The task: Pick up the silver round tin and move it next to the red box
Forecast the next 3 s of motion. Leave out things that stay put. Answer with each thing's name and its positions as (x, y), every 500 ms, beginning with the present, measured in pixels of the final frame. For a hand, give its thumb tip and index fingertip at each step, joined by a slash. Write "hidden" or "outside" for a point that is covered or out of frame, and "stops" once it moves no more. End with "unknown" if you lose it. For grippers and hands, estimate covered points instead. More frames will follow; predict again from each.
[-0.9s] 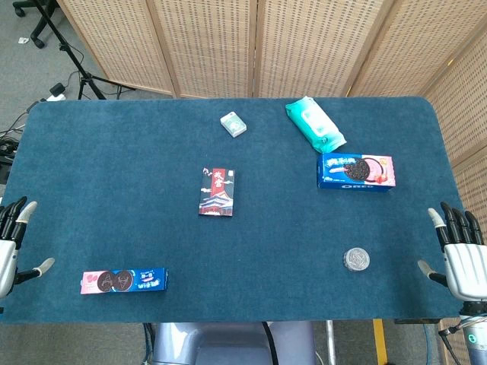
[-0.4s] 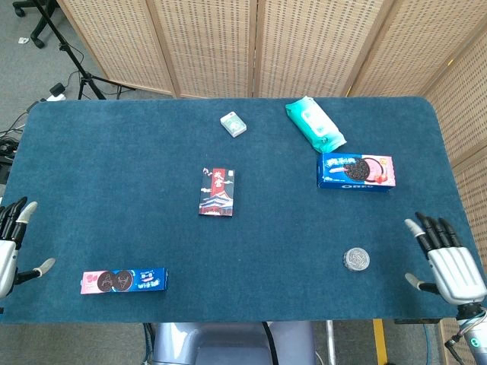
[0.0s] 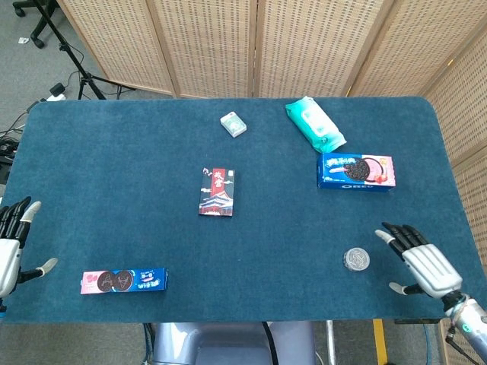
silver round tin: (356, 259) (356, 259) (345, 253) (312, 228) (275, 189) (257, 194) (250, 193)
left robot hand: (56, 259)/(40, 202) (55, 257)/(38, 200) (56, 256)/(39, 199) (57, 255)/(42, 198) (59, 250)/(44, 193) (58, 246)/(42, 190) (57, 247)/(41, 190)
right robot hand: (390, 284)/(376, 231) (368, 280)/(353, 240) (349, 266)/(341, 239) (315, 241)/(307, 216) (277, 201)/(271, 176) (258, 205)/(253, 183) (253, 211)/(242, 167)

